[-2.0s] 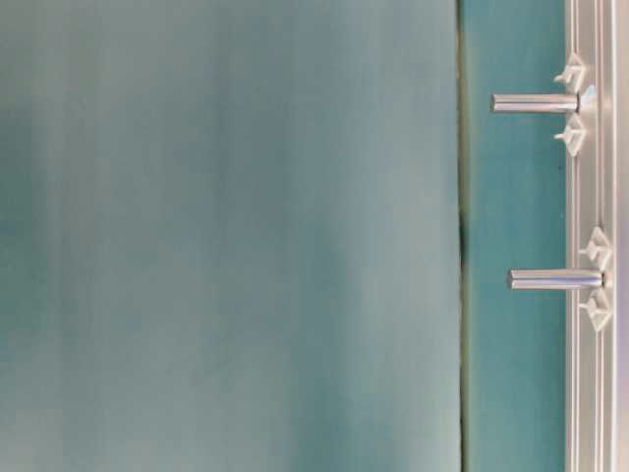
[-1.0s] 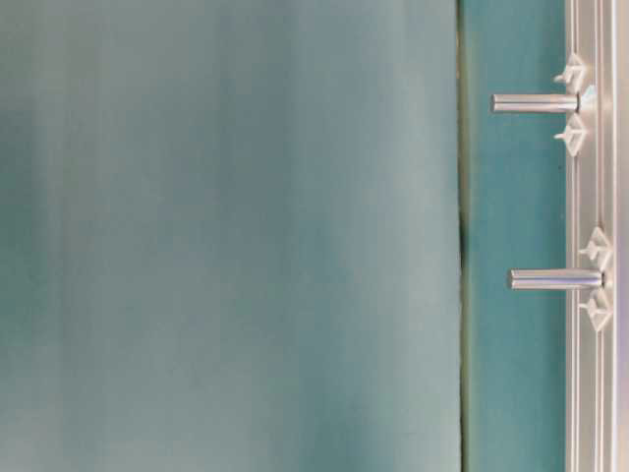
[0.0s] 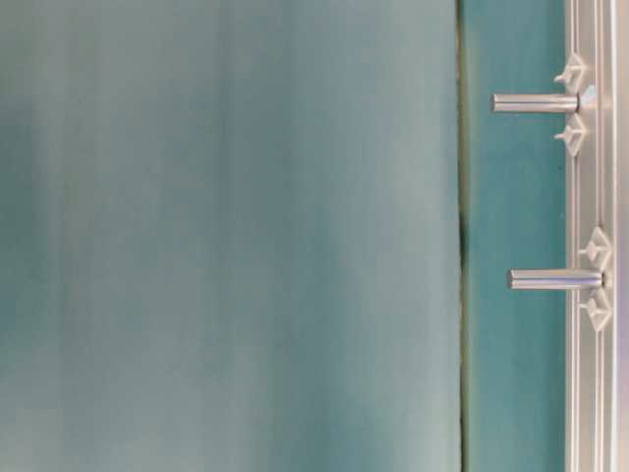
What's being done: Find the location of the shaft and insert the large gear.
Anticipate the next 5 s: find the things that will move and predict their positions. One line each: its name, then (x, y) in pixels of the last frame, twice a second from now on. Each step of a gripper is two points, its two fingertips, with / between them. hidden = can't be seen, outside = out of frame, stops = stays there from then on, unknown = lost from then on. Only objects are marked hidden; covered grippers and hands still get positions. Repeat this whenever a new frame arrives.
robot's left gripper: outside (478, 469)/outside (577, 389)/(581, 392) outside outside outside (622, 319)/outside outside outside outside outside

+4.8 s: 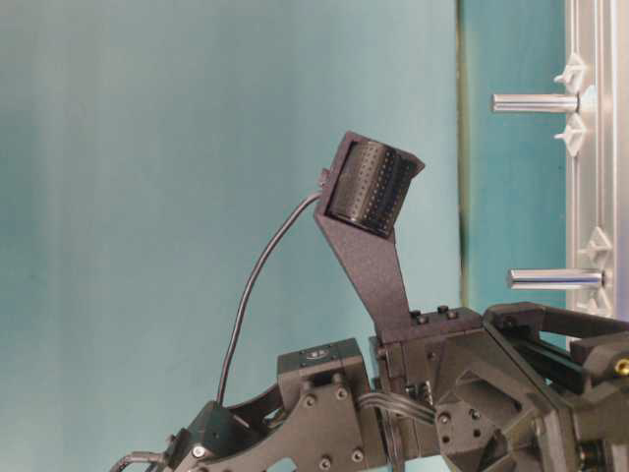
large blue gear: hidden hidden hidden (599, 327) (496, 281) (419, 227) (415, 165) (455, 117) (489, 101) stops
robot's left gripper: outside outside outside (599, 318)/outside (419, 256)/(453, 280) (351, 212)/(372, 225) (358, 152)/(382, 157) (405, 105)/(439, 107) (443, 93)/(481, 93) (441, 91)/(479, 88) (441, 101)/(477, 100)

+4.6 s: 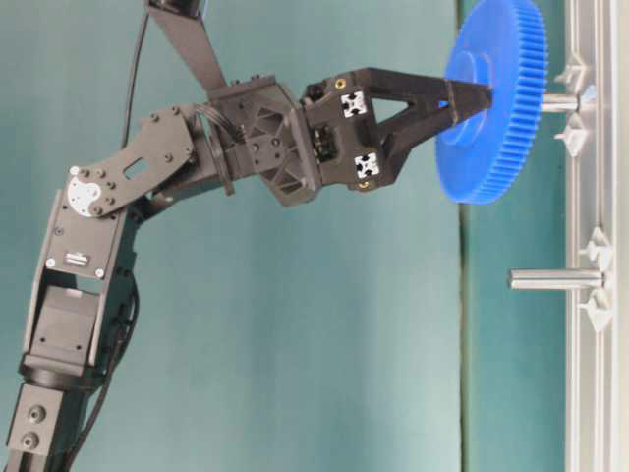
large blue gear: (491, 98) (491, 99) (491, 100) (491, 100) (491, 100) (492, 99) (492, 99) (498, 99) (525, 99) (553, 99) (558, 99)
robot's left gripper: (441, 97)/(478, 94) (441, 102)/(477, 101) (446, 110)/(484, 110) (450, 117)/(488, 118) (449, 116)/(487, 117) (446, 113)/(492, 114) (443, 112)/(489, 113) (435, 103)/(479, 102) (433, 108)/(480, 107) (422, 104)/(467, 99) (370, 97)/(404, 84)

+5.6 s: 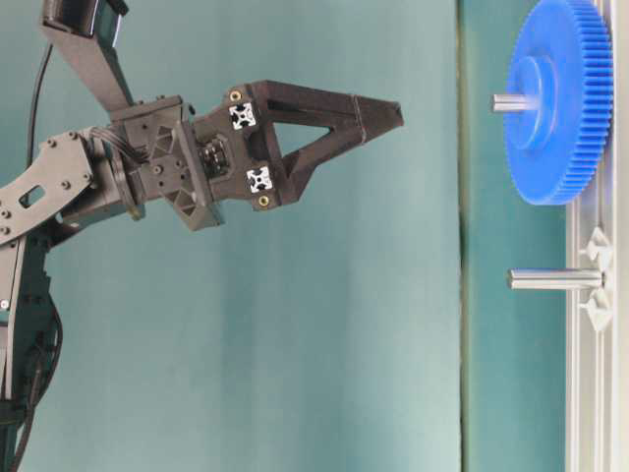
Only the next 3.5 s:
robot's left gripper: (358, 114)/(386, 101) (356, 113)/(384, 99) (357, 112)/(384, 95) (355, 110)/(382, 92) (356, 109)/(383, 91) (350, 103)/(376, 85) (340, 97)/(364, 77) (343, 98)/(367, 79)

